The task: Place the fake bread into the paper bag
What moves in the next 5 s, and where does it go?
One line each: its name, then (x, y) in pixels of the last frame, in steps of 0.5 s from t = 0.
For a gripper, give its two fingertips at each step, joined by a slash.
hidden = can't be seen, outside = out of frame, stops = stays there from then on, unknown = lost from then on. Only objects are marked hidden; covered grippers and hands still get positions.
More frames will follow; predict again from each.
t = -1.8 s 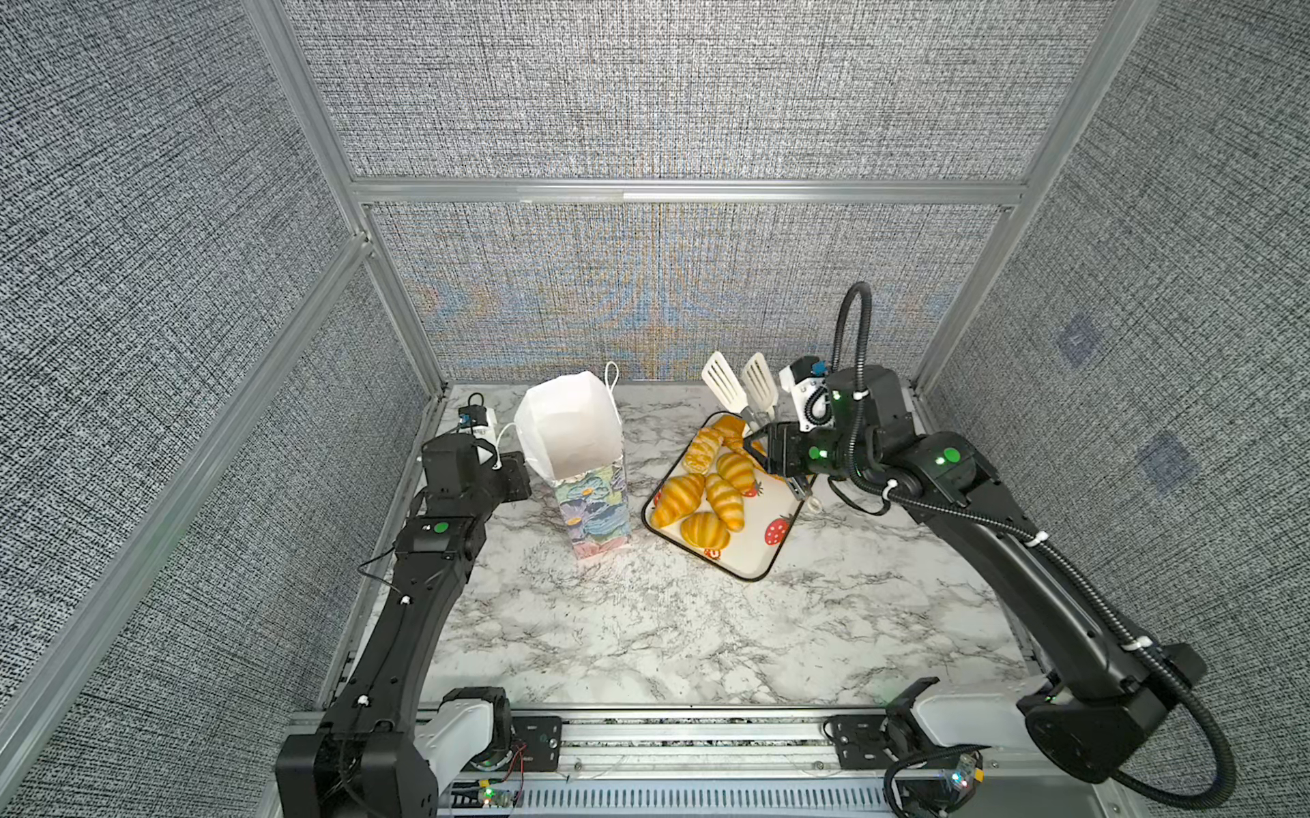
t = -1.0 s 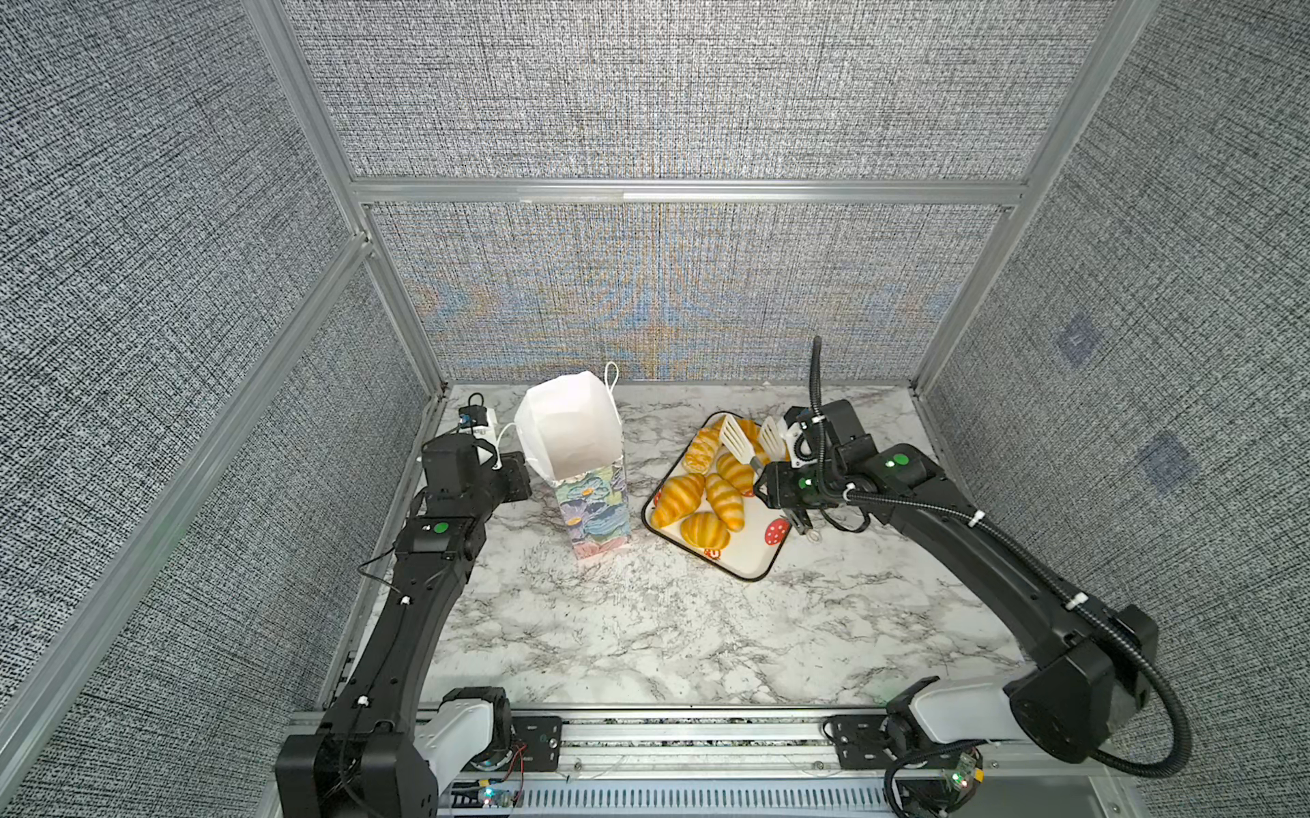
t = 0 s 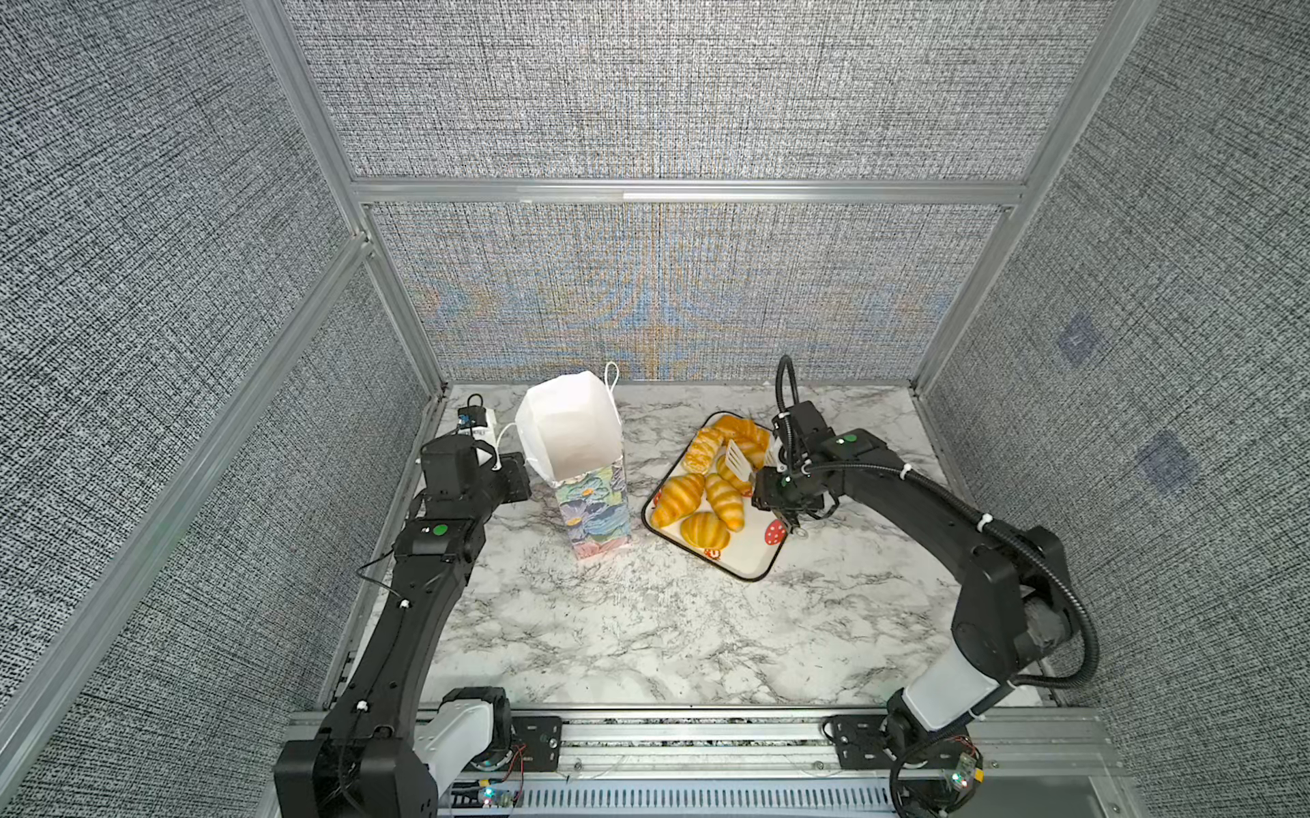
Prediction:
small round striped bread roll: (737, 472) (737, 472) (737, 472) (737, 471) (740, 464) (736, 443) (730, 419) (718, 395) (682, 380) (628, 378) (587, 403)
right gripper: (731, 448)/(770, 446) (727, 452)/(766, 450) (723, 454)/(759, 452) (726, 454)/(747, 450) (732, 451)/(747, 447) (731, 430)/(747, 428) (729, 406)/(747, 406) (723, 380)/(743, 382) (690, 366)/(710, 366) (639, 364)/(659, 362) (594, 389)/(614, 382)

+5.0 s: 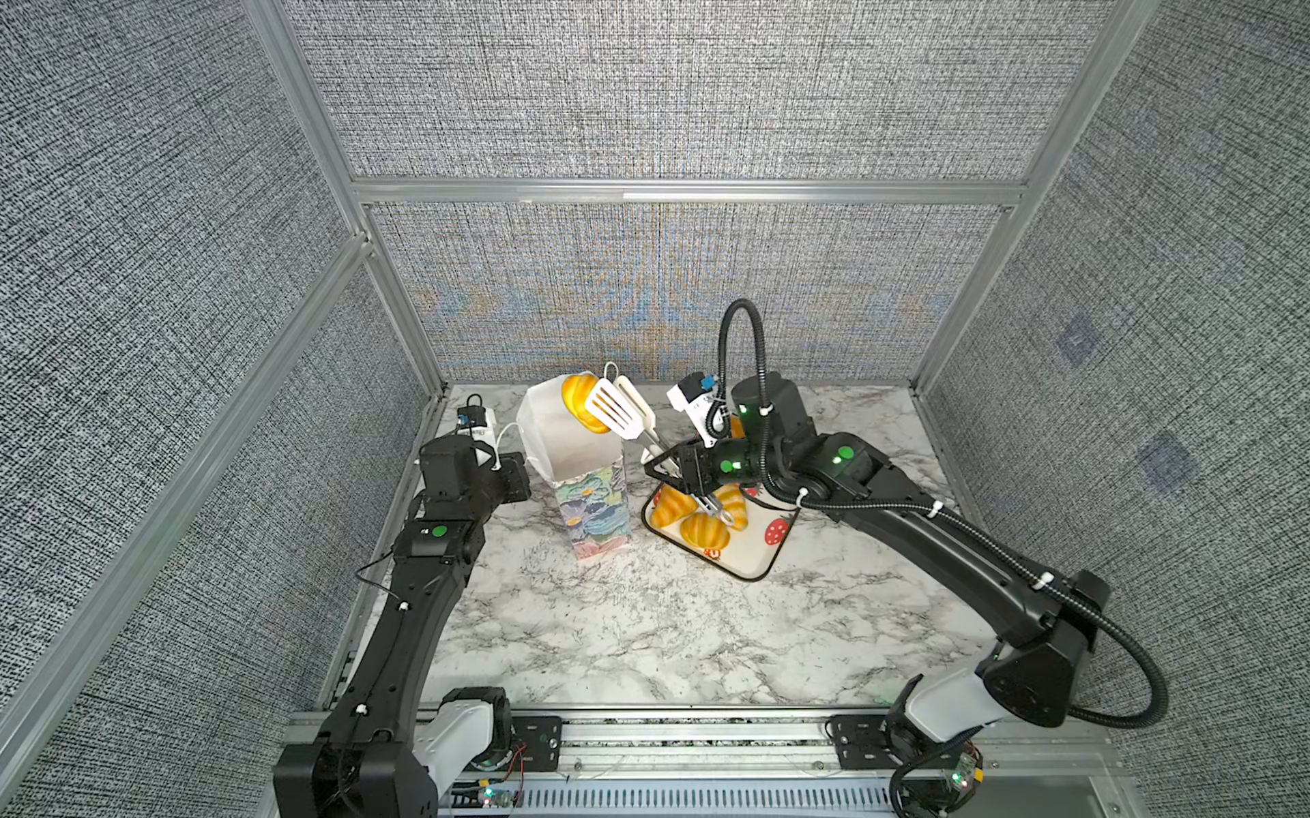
small round striped bread roll: (587, 403) (577, 420) (573, 453) (573, 479) hidden hidden hidden hidden hidden hidden hidden
right gripper: (594, 389)/(614, 382) (579, 406)/(601, 397) (572, 411)/(603, 399) (595, 395)/(634, 381) (655, 359)/(696, 348) (702, 363)/(743, 356) (725, 389)/(763, 383) (741, 421)/(776, 410) (739, 440)/(772, 426) (737, 452)/(769, 434) (740, 453)/(765, 439)

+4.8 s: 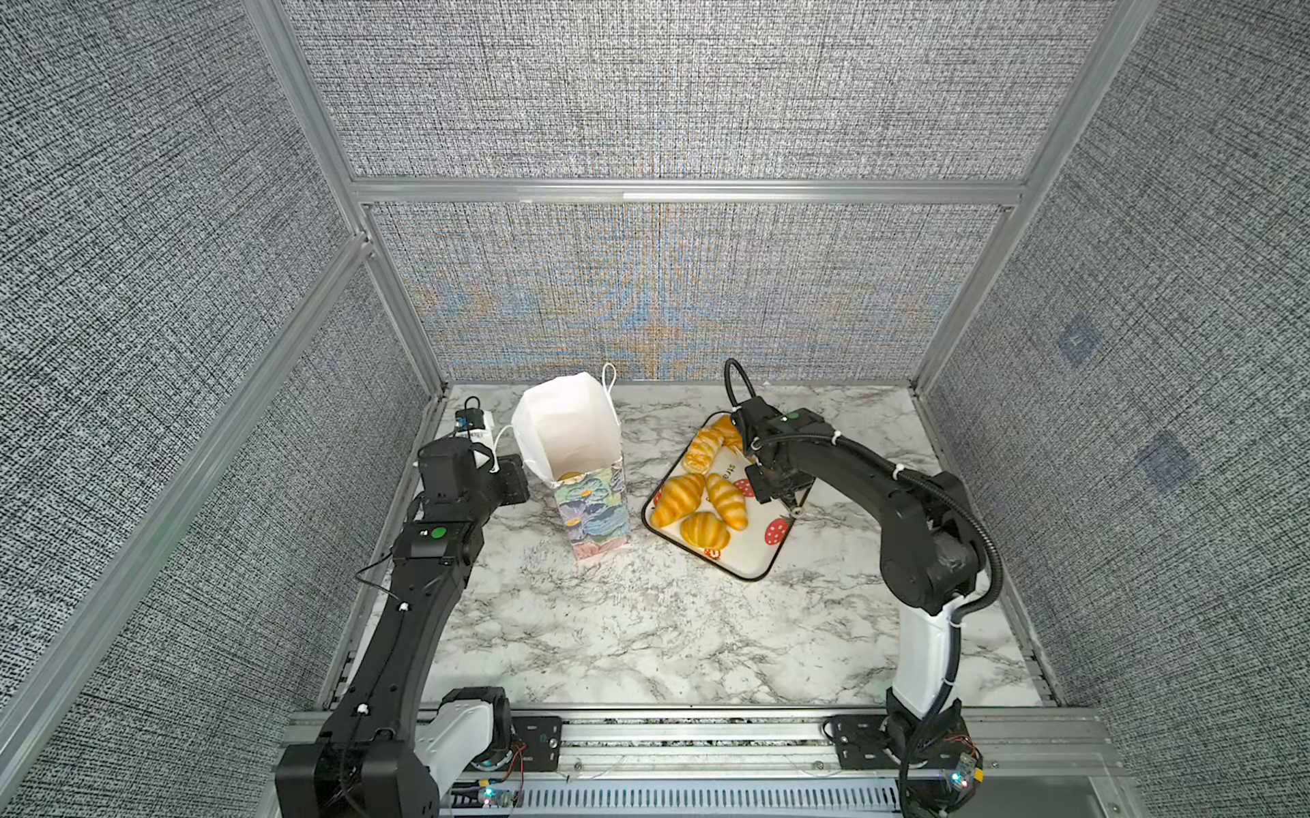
long baguette: (762, 450) (759, 451) (760, 449) (764, 437) (757, 410) (728, 371) (684, 348) (631, 340) (562, 349) (553, 367) (560, 386)
right gripper: (739, 454)/(766, 438) (743, 453)/(763, 440) (747, 449)/(765, 439) (754, 434)/(771, 427) (750, 402)/(767, 397) (724, 365)/(743, 361) (685, 346)/(704, 341) (636, 340)/(657, 334) (570, 348)/(589, 342) (558, 362)/(576, 356) (561, 379)/(580, 373)

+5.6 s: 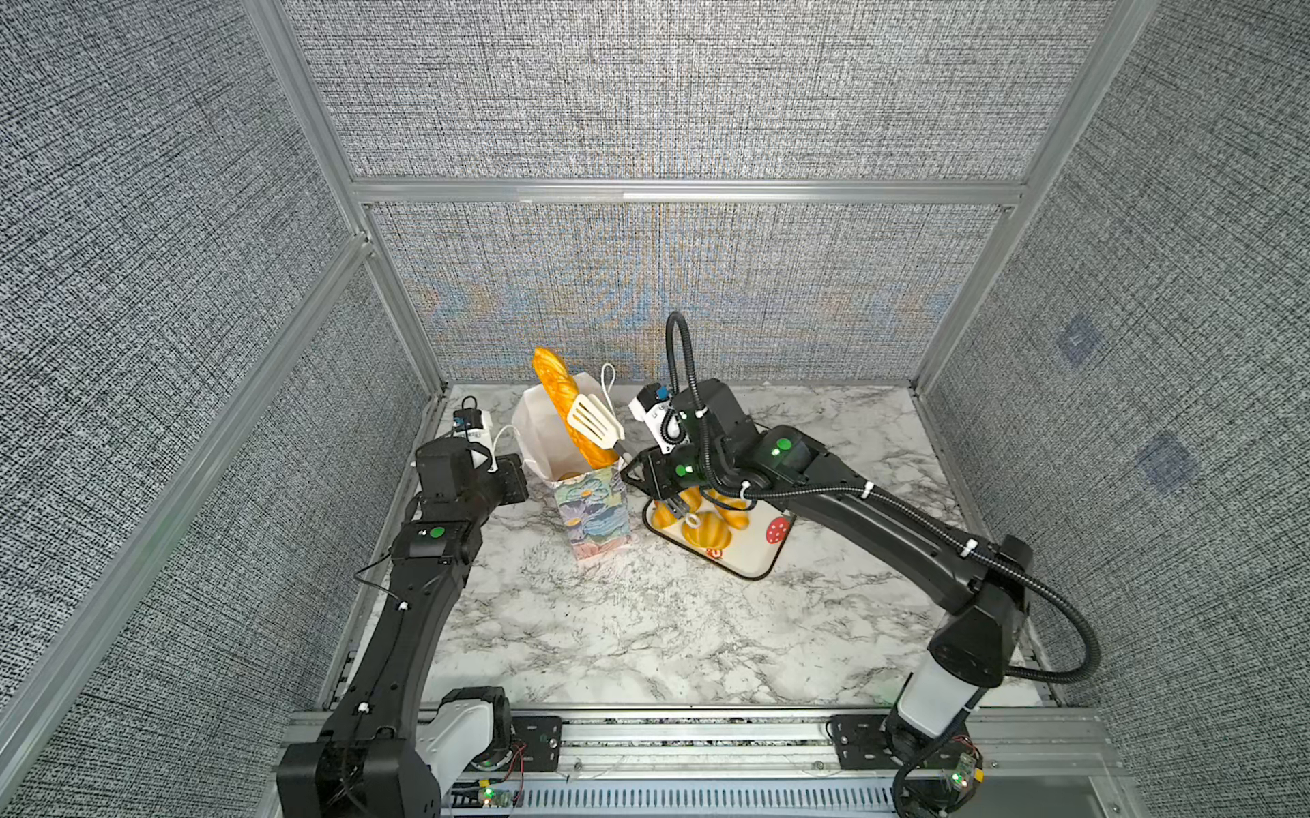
long baguette: (573, 409) (577, 419) (577, 469) stops
right gripper: (573, 403)/(592, 397) (573, 413)/(598, 403) (575, 408)/(610, 394) (603, 378)/(641, 365) (684, 354)/(723, 348) (732, 379)/(769, 380) (737, 427)/(776, 425) (730, 456)/(769, 454) (722, 472)/(761, 470) (717, 479)/(754, 477) (713, 482)/(747, 479)

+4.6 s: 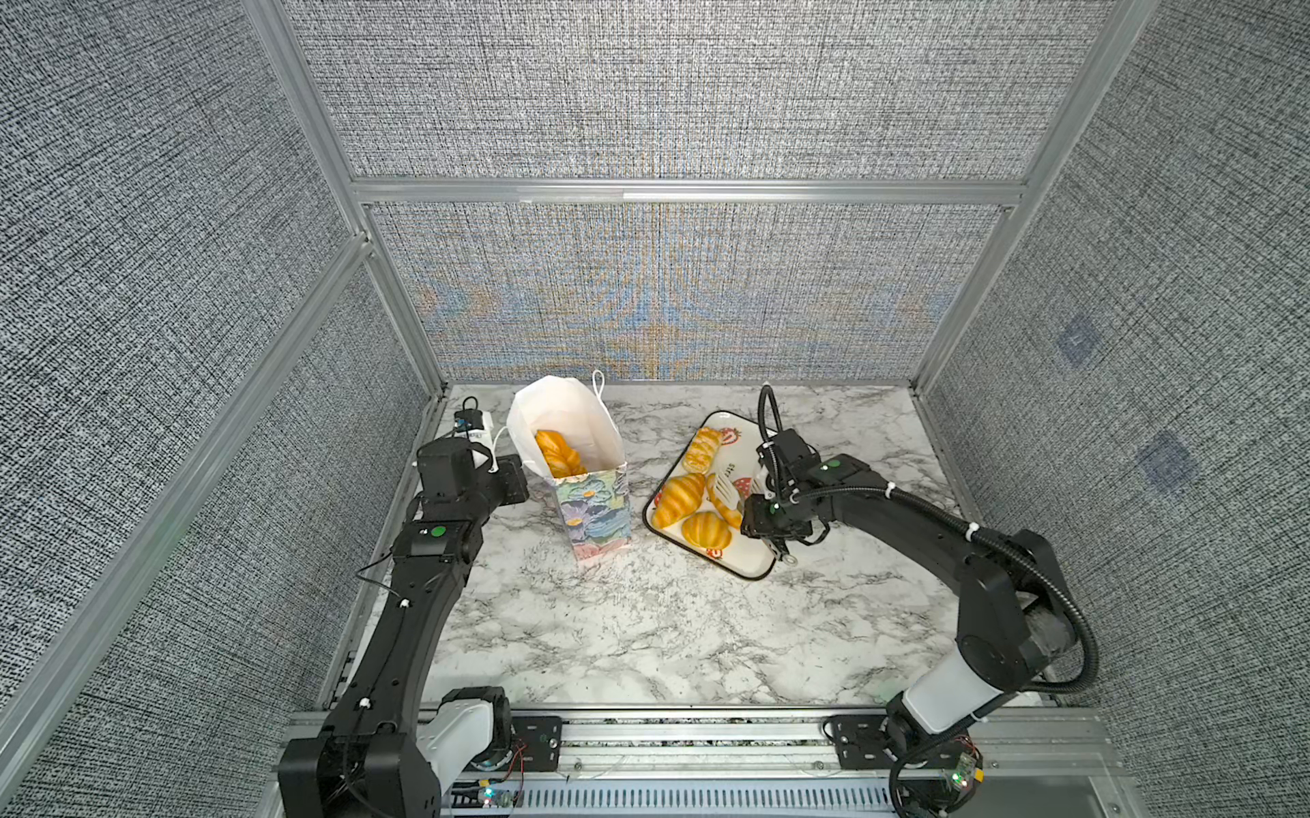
oblong striped bread loaf: (725, 501) (725, 501) (727, 501) (729, 495) (732, 478) (730, 449) (714, 425) (682, 415) (643, 415) (608, 418) (572, 427)
right gripper: (716, 481)/(753, 479) (712, 483)/(745, 479) (714, 483)/(733, 479) (720, 477)/(737, 472) (727, 458)/(744, 455) (728, 430)/(746, 428) (716, 407)/(734, 405) (680, 399)/(701, 395) (643, 401)/(664, 394) (607, 404)/(630, 395) (570, 413)/(592, 402)

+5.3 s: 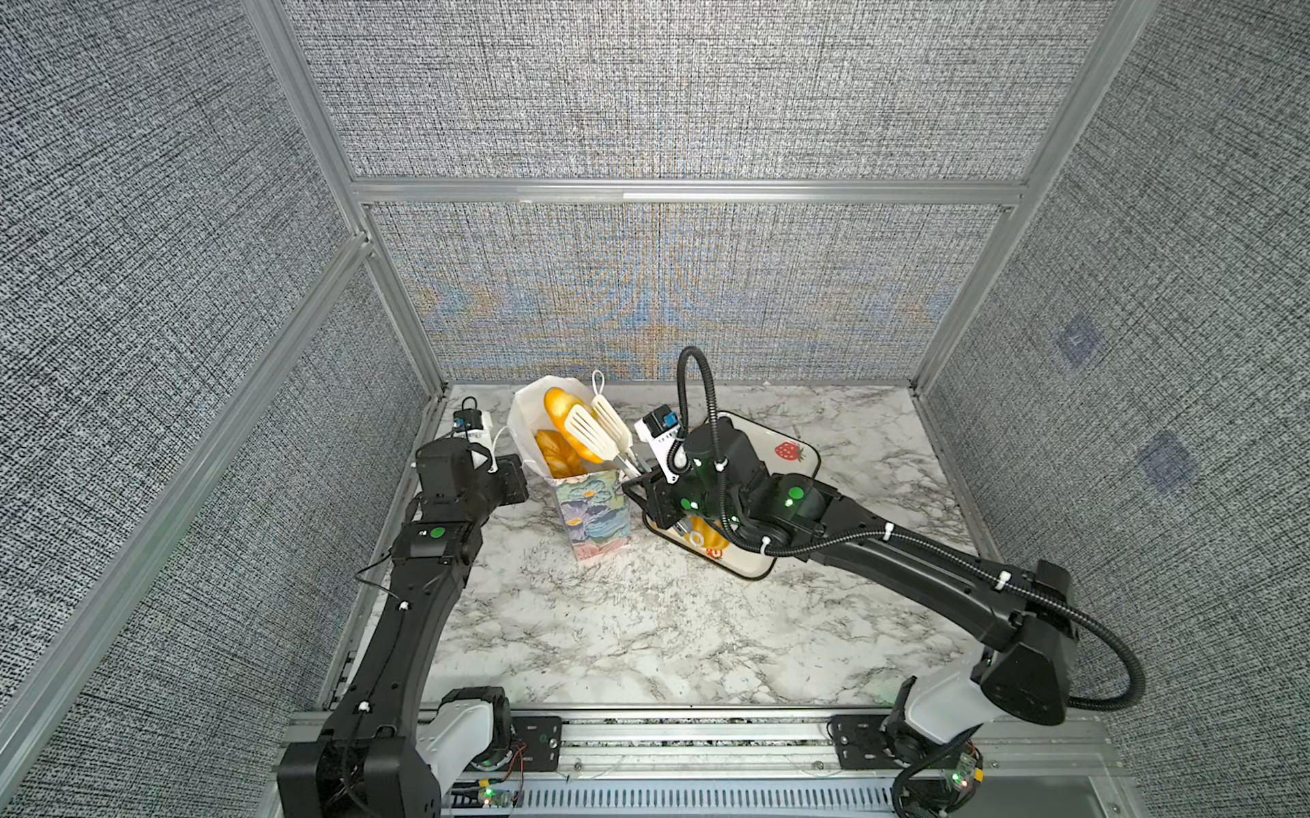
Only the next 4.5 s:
right gripper: (567, 413)/(596, 401) (570, 419)/(604, 402) (582, 402)/(620, 383) (660, 362)/(701, 351) (721, 361)/(763, 357) (729, 387)/(766, 389) (713, 403)/(747, 405) (699, 418)/(732, 419) (692, 429)/(725, 428) (691, 435)/(720, 433)

